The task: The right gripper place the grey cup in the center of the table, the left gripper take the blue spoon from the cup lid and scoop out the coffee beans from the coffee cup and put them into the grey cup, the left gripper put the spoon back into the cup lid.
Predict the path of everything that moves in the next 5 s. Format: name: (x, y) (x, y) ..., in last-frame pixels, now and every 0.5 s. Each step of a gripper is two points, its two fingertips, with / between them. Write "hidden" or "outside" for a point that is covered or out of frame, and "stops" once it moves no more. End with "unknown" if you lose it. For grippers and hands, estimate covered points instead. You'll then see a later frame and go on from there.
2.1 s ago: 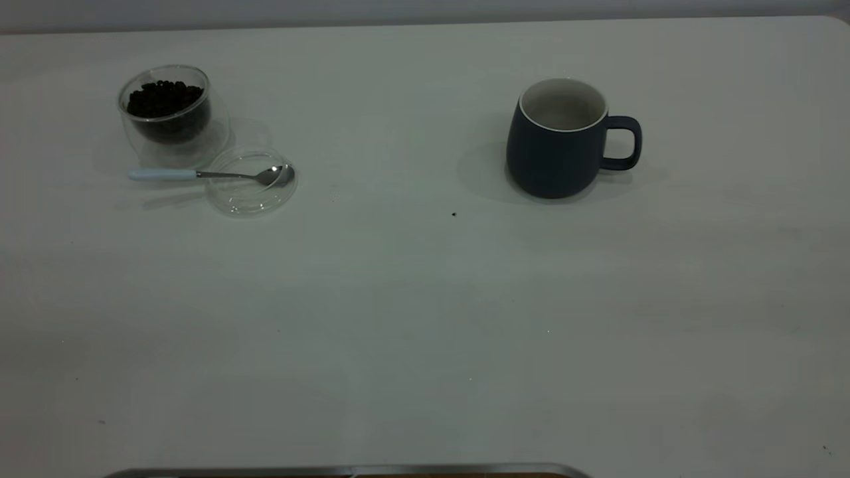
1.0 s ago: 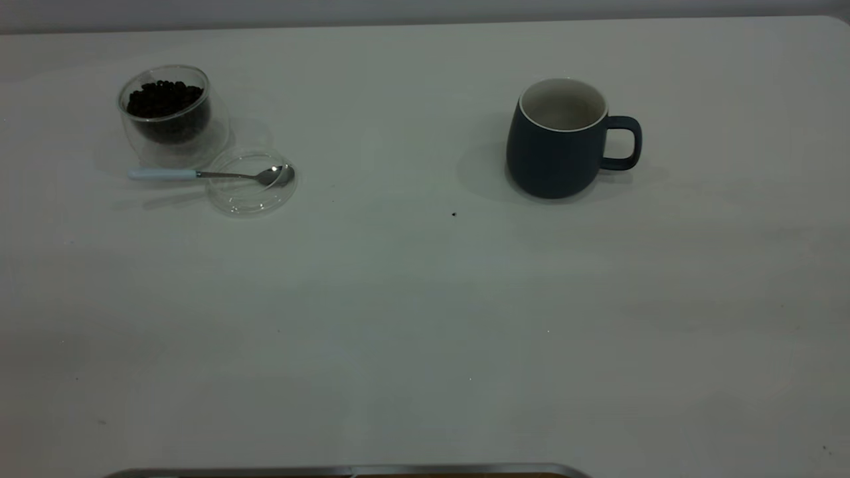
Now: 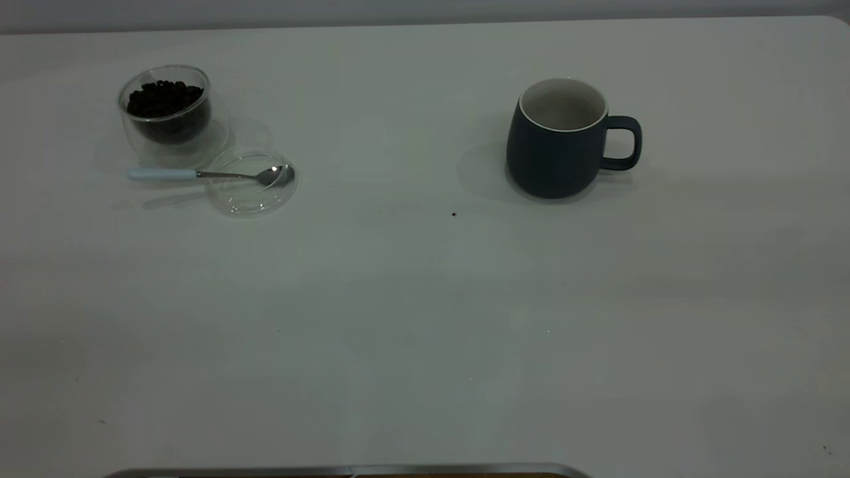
dark grey mug: (564, 138) (564, 138) (564, 138) (564, 138) (540, 143) (477, 156) (418, 160) (398, 161) stops
robot's right gripper: outside outside (754, 87)/(771, 36) (650, 135)/(647, 93) (620, 162)/(618, 124) (530, 176)/(530, 140) (443, 185)/(450, 150) (441, 144)/(447, 108) outside outside outside

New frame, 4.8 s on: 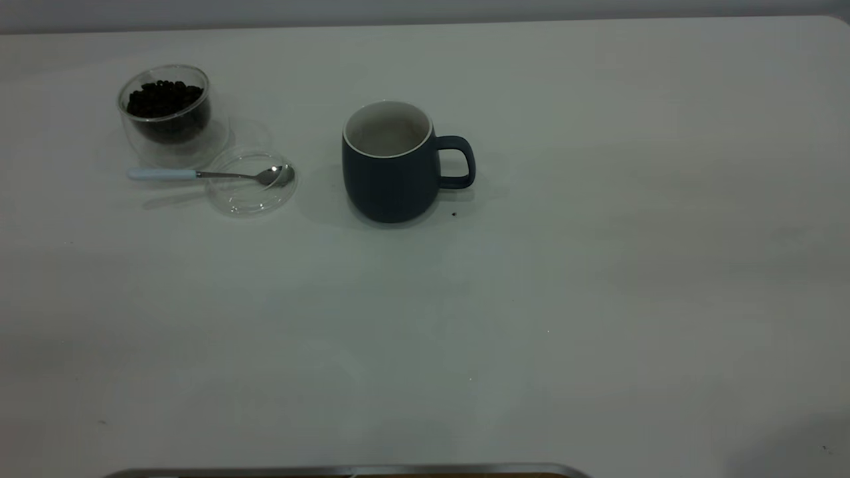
robot's left gripper: outside outside outside outside outside outside outside outside outside (1, 116)/(31, 104) (56, 175)/(90, 155)

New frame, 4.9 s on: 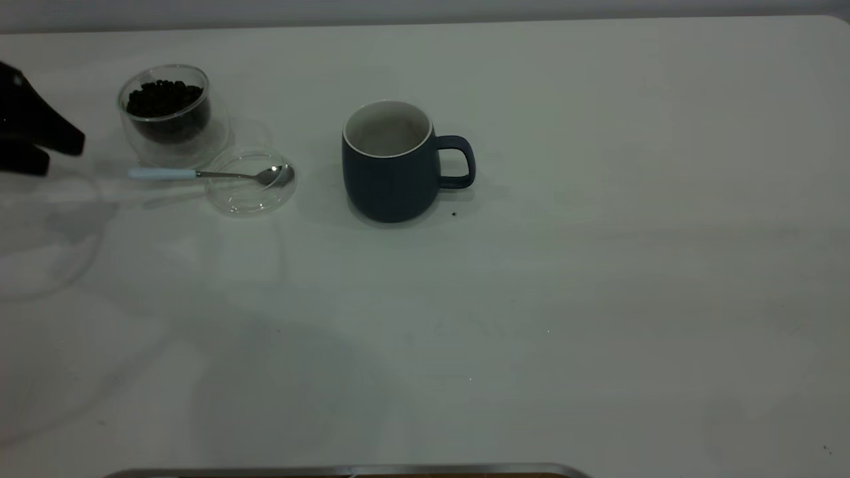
blue-handled spoon: (211, 174) (211, 174) (211, 174) (211, 174) (211, 174) (211, 173) (209, 158) (201, 136) (150, 87) (69, 57) (71, 106)
clear glass lid: (251, 182) (251, 182) (251, 182) (251, 182) (251, 182) (251, 181) (255, 168) (258, 160) stops
robot's left gripper: (47, 161)/(82, 140) (97, 182)/(123, 162) (121, 184)/(142, 162) (144, 187)/(164, 166) (160, 185)/(181, 167) (165, 180)/(176, 171) (172, 173)/(176, 168) (169, 152)/(172, 148) (105, 72)/(106, 65) outside (25, 119)/(29, 112)

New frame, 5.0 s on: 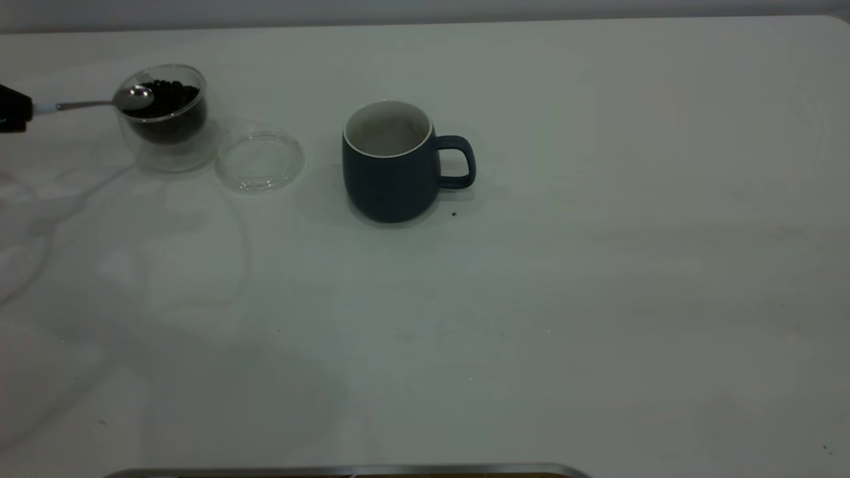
blue-handled spoon: (68, 105) (103, 116) (108, 114) (95, 105) (76, 102) (83, 117) (93, 126) (94, 113) (84, 100) (84, 103) (130, 110)
glass cup of coffee beans: (163, 116) (157, 120) (155, 121) (155, 121) (155, 121) (148, 121) (143, 125) stops
robot's left gripper: (24, 118)/(28, 110) (65, 124)/(69, 116) (74, 121)/(79, 113) (62, 115)/(65, 106) (35, 113)/(37, 104) (49, 144)/(51, 135) (56, 145)/(57, 135) (56, 131)/(57, 121) (36, 118)/(35, 106) (34, 126)/(34, 115) (107, 129)/(107, 118)

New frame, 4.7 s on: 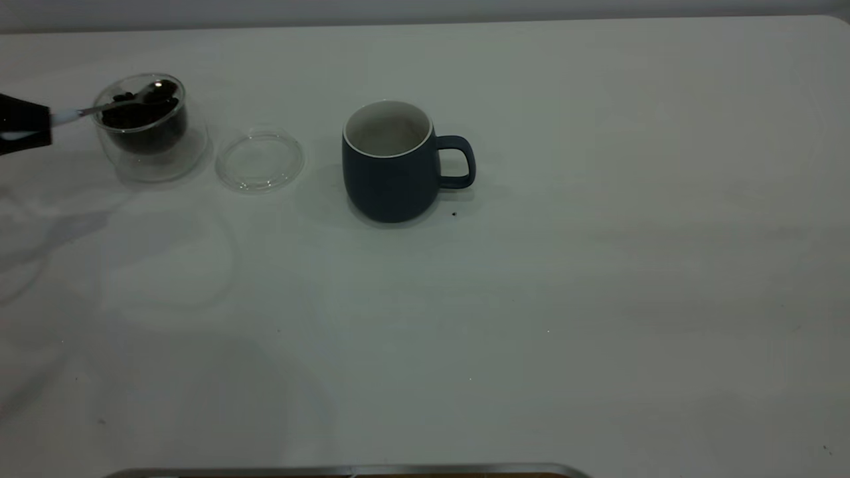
blue-handled spoon: (90, 110) (162, 110) (234, 109) (294, 110) (307, 111) (305, 81) (261, 82) (162, 90) (157, 137) (182, 148) (226, 161)
robot's left gripper: (51, 131)/(50, 120) (151, 123)/(151, 112) (219, 120)/(220, 109) (250, 125)/(251, 115) (264, 134)/(266, 129) (271, 98)/(272, 93) (213, 109)/(213, 101) (111, 101)/(111, 92) (106, 146)/(107, 136) (150, 168)/(151, 158) (196, 179)/(197, 169)

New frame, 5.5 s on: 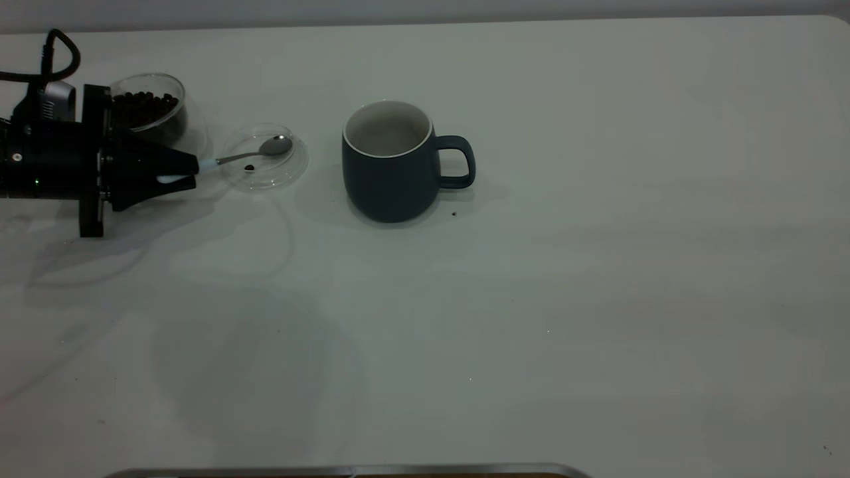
blue-handled spoon: (226, 161) (224, 167) (223, 163) (229, 159) (240, 157) (236, 151) (248, 149) stops
clear glass lid: (263, 159) (263, 159) (263, 159) (266, 158) (275, 153) (280, 150) stops
robot's left gripper: (196, 178)/(197, 168) (194, 189)/(199, 157) (167, 181)/(169, 140) (173, 179)/(174, 137) (203, 180)/(209, 142) (161, 167)/(162, 127) (181, 167)/(182, 126) (121, 196)/(118, 153) (80, 58)/(80, 10) outside outside

